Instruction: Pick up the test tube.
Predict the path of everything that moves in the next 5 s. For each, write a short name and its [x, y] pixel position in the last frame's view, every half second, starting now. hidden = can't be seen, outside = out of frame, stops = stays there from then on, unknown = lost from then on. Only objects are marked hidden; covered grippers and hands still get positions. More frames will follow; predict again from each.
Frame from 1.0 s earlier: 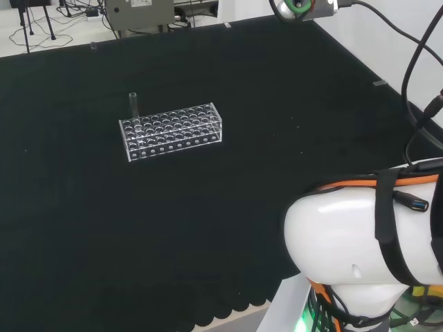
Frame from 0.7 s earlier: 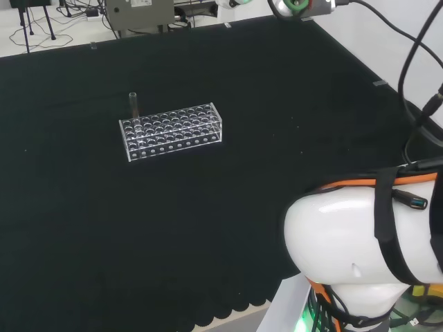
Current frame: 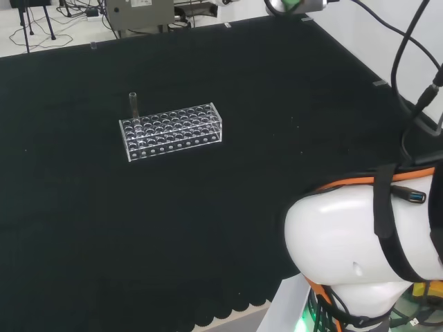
robot's hand: outside outside [176, 3] [163, 19] [153, 32] [146, 48] [143, 65] [140, 81] [131, 94] [131, 97] [132, 99]

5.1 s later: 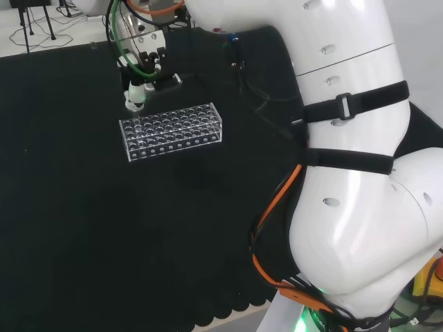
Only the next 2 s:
clear glass test tube: [136, 118] [137, 116] [136, 112] [136, 105] [136, 97]
robot's hand: [132, 99] [140, 99] [138, 91] [137, 85] [139, 74]

